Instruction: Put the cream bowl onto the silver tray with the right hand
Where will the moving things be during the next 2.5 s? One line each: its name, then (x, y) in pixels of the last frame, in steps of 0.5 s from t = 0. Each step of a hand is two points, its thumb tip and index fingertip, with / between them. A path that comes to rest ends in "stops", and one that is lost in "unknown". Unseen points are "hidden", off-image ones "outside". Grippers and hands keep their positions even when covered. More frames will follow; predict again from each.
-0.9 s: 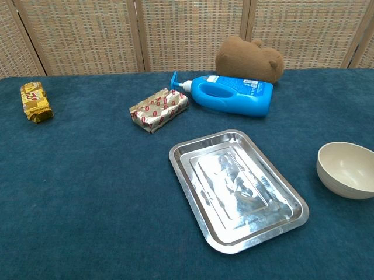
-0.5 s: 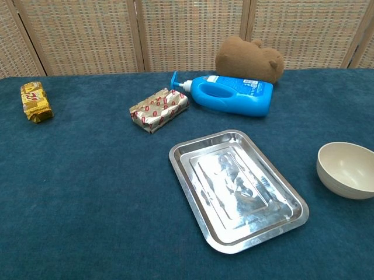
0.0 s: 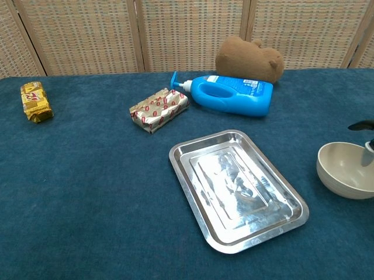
cream bowl: (350, 170) (349, 168) (330, 155) (267, 141) (220, 155) (217, 160)
five-fingered robot hand: (373, 195)/(365, 164) (369, 207)/(353, 181) (345, 184)/(348, 171) (285, 166)/(285, 156) (241, 176)/(239, 169) (255, 178)/(204, 148)

